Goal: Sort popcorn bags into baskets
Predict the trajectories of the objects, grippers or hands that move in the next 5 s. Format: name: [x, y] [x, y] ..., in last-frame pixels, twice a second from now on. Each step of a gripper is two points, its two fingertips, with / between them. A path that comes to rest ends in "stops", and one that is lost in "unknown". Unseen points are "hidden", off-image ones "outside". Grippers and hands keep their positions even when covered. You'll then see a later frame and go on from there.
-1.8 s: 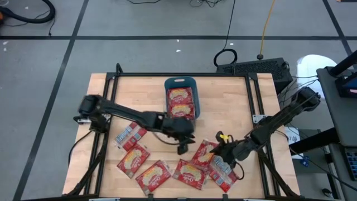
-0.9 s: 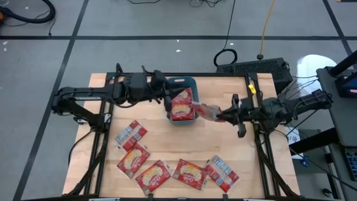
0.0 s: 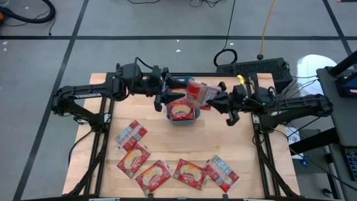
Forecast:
red popcorn bag: [202, 95] [195, 93] [191, 85] [187, 78] [184, 69] [187, 74] [185, 91] [182, 105] [181, 109] stops
robot's left gripper: [187, 85]/[185, 95] [187, 87]/[186, 96] [186, 85]/[186, 90] [183, 76]/[183, 78] [179, 68]/[180, 69] [183, 71]/[184, 72] [185, 88]/[185, 89] [184, 91]/[184, 92] [184, 91]/[184, 92] [184, 88]/[184, 90] [183, 89]/[184, 97]
robot's right gripper: [207, 101]/[207, 101] [198, 98]/[198, 98] [198, 91]/[198, 91] [196, 87]/[195, 85] [201, 94]/[202, 91] [204, 95]/[205, 92] [204, 99]/[205, 97] [205, 100]/[206, 98] [205, 98]/[206, 96] stops

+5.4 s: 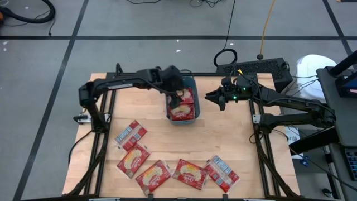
red popcorn bag: [221, 173] [221, 173] [221, 173] [221, 173] [221, 173] [221, 173] [221, 173] [221, 174] [220, 175] [214, 166] [206, 152]
robot's left gripper: [181, 91]/[183, 101] [176, 95]/[175, 103] [171, 115]/[170, 118] [167, 128]/[166, 129] [159, 146]/[159, 148] [166, 159]/[166, 161] [168, 170]/[167, 172] [168, 171]/[167, 173] [171, 165]/[170, 168] [175, 156]/[175, 158] [187, 142]/[187, 147]
robot's right gripper: [205, 97]/[206, 95] [205, 97]/[206, 95] [204, 100]/[205, 98] [205, 124]/[206, 122] [219, 154]/[219, 151] [225, 166]/[227, 164] [223, 169]/[227, 166] [223, 171]/[229, 166] [224, 169]/[227, 166] [220, 164]/[220, 164] [214, 148]/[214, 148]

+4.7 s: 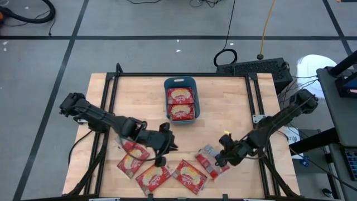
red popcorn bag: [212, 161] [205, 147] [204, 135] [202, 125] [201, 117] [195, 102] [190, 91] [189, 91] [188, 92] [192, 80] [196, 86]
robot's left gripper: [178, 149]/[178, 151] [189, 136]/[191, 144] [193, 122]/[196, 131] [198, 122]/[199, 124] [195, 115]/[195, 115] [188, 97]/[188, 99] [184, 92]/[184, 93] [184, 94]/[184, 96] [186, 97]/[186, 98] [186, 93]/[188, 101] [174, 82]/[181, 91]
robot's right gripper: [218, 157]/[218, 157] [211, 144]/[211, 144] [208, 131]/[208, 131] [209, 121]/[209, 121] [215, 116]/[215, 115] [215, 110]/[215, 112] [207, 99]/[205, 103] [200, 90]/[196, 95] [195, 87]/[193, 90] [196, 82]/[196, 82] [206, 75]/[206, 75]

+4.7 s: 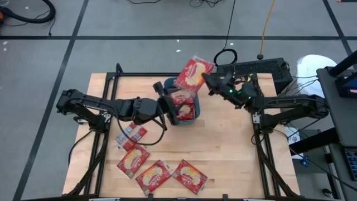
red popcorn bag: [194, 75] [197, 93] [200, 111] [203, 126] [203, 132] [201, 131] [195, 113] [187, 85] [178, 64] [179, 62] [180, 62]
robot's left gripper: [182, 89]/[187, 101] [173, 80]/[177, 86] [176, 87]/[177, 90] [183, 110]/[186, 113] [195, 126]/[197, 130] [197, 132]/[197, 133] [191, 119]/[191, 119] [183, 88]/[184, 88] [173, 68]/[173, 68] [175, 63]/[176, 63] [180, 65]/[180, 65]
robot's right gripper: [202, 74]/[202, 74] [205, 84]/[205, 84] [204, 107]/[204, 107] [206, 123]/[206, 123] [205, 127]/[205, 127] [203, 125]/[203, 125] [200, 100]/[199, 100] [217, 68]/[216, 69] [203, 81]/[206, 80] [186, 83]/[194, 76] [183, 84]/[186, 85]

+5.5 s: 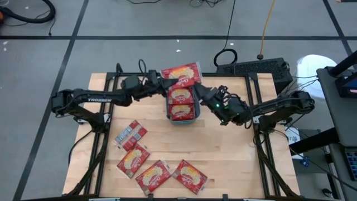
red popcorn bag: [181, 76] [181, 78] [181, 79] [181, 78] [180, 78] [178, 83] [177, 90] [175, 97] [178, 102] [179, 106] [179, 109]
robot's left gripper: [179, 81]/[179, 80] [178, 81]/[178, 80] [179, 83]/[178, 82] [179, 83]/[179, 82] [178, 82]/[178, 81] [179, 86]/[179, 85] [177, 83]/[175, 76] [164, 74]/[162, 68] [154, 76]/[154, 73] [155, 82]/[156, 79] [155, 81]/[156, 78]
robot's right gripper: [194, 83]/[193, 85] [192, 90]/[197, 85] [178, 96]/[179, 89] [183, 87]/[183, 80] [183, 89]/[183, 84] [182, 86]/[182, 82] [182, 84]/[183, 84] [178, 96]/[178, 96] [183, 101]/[183, 101] [184, 107]/[184, 106] [184, 105]/[184, 103]

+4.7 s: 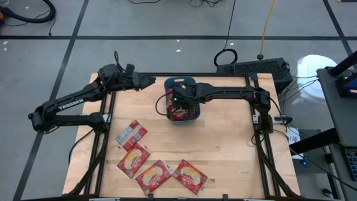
robot's right gripper: [183, 104]/[183, 103] [185, 107]/[185, 104] [184, 107]/[184, 103] [183, 103]/[183, 103] [183, 107]/[183, 106] [182, 110]/[182, 108] [183, 104]/[183, 104] [181, 109]/[181, 109] [182, 114]/[182, 110] [187, 118]/[187, 116] [185, 112]/[185, 111]

